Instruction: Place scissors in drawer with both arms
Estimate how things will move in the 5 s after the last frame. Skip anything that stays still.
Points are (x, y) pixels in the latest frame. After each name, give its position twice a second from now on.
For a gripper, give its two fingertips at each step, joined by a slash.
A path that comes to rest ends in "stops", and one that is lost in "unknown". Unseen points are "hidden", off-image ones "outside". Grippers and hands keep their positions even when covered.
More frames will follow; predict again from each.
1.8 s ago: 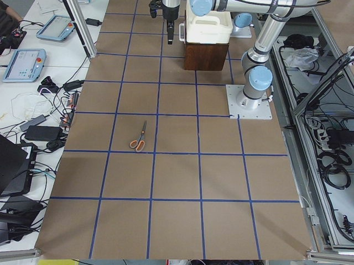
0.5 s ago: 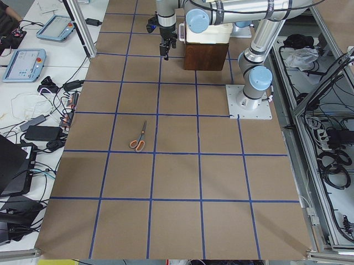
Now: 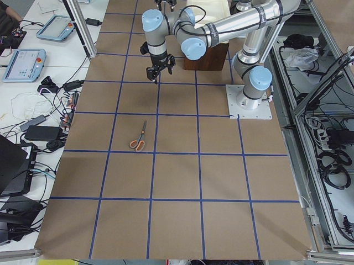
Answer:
orange-handled scissors: (139, 140) (139, 140) (139, 140) (139, 140) (139, 140) (139, 140) (139, 139) (139, 139) (139, 139) (139, 134) (138, 129)
robot's left gripper: (156, 84)/(170, 75) (147, 103)/(163, 98) (140, 120)/(156, 120) (136, 132)/(152, 135) (137, 135)/(151, 138) (137, 134)/(150, 138) (137, 135)/(150, 138) (139, 136)/(148, 139) (140, 136)/(145, 137) (137, 129)/(142, 131) (138, 125)/(143, 127)
robot's right gripper: (172, 14)/(161, 13) (173, 25)/(161, 26) (175, 25)/(163, 29) (178, 24)/(167, 30) (180, 26)/(169, 32) (181, 28)/(170, 35) (181, 30)/(170, 35) (181, 31)/(171, 37) (182, 32)/(172, 38) (183, 33)/(174, 38) (181, 34)/(175, 37)

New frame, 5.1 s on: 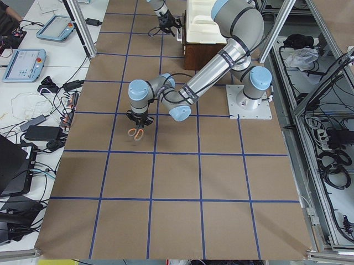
orange-handled scissors: (138, 128) (139, 120) (140, 113) (140, 108) (141, 104) (141, 103) (141, 103) (142, 102) (142, 101) (142, 100) (143, 93)
wooden drawer with white handle: (196, 36) (194, 36) (191, 37) (188, 37) (185, 37) (181, 37) (178, 38) (176, 38) (174, 38) (173, 38) (171, 38)
robot's left gripper: (138, 124)/(143, 126) (139, 116)/(144, 118) (140, 109)/(145, 110) (140, 102)/(146, 103) (141, 101)/(146, 102) (141, 100)/(146, 102) (141, 100)/(146, 102) (141, 100)/(147, 101) (142, 99)/(147, 101) (142, 99)/(147, 100) (141, 93)/(147, 95)
robot's right gripper: (181, 34)/(175, 37) (178, 35)/(174, 37) (176, 36)/(171, 38) (171, 37)/(167, 39) (169, 36)/(164, 38) (165, 36)/(160, 38) (161, 37)/(156, 38) (159, 36)/(154, 38) (156, 37)/(151, 38) (155, 37)/(149, 39) (154, 38)/(149, 39)

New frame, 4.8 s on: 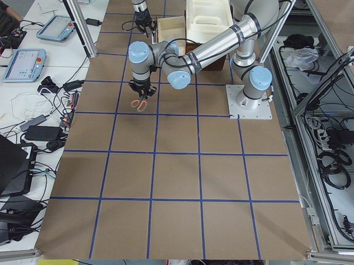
orange-handled scissors: (142, 99) (145, 84) (149, 70) (156, 56) (162, 41) (168, 32) (172, 33) (173, 36) (174, 39) (173, 40) (173, 42)
robot's left gripper: (141, 97)/(147, 98) (142, 85)/(148, 87) (148, 69)/(154, 70) (153, 59)/(159, 59) (161, 42)/(166, 41) (167, 30)/(172, 30) (169, 33)/(174, 32) (172, 36)/(176, 35) (170, 37)/(177, 36) (160, 27)/(169, 25) (152, 28)/(163, 25)
robot's right gripper: (154, 38)/(149, 39) (153, 38)/(148, 39) (154, 31)/(143, 33) (153, 9)/(141, 7) outside outside outside outside stops

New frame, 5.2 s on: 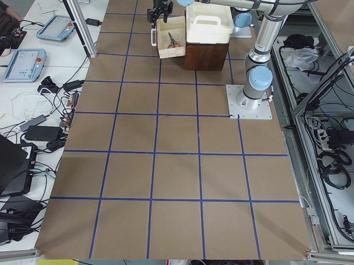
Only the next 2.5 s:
robot's left gripper: (153, 29)/(164, 23) (161, 33)/(167, 24) (165, 38)/(169, 27) (171, 39)/(172, 27) (172, 41)/(173, 30) (171, 42)/(171, 31)

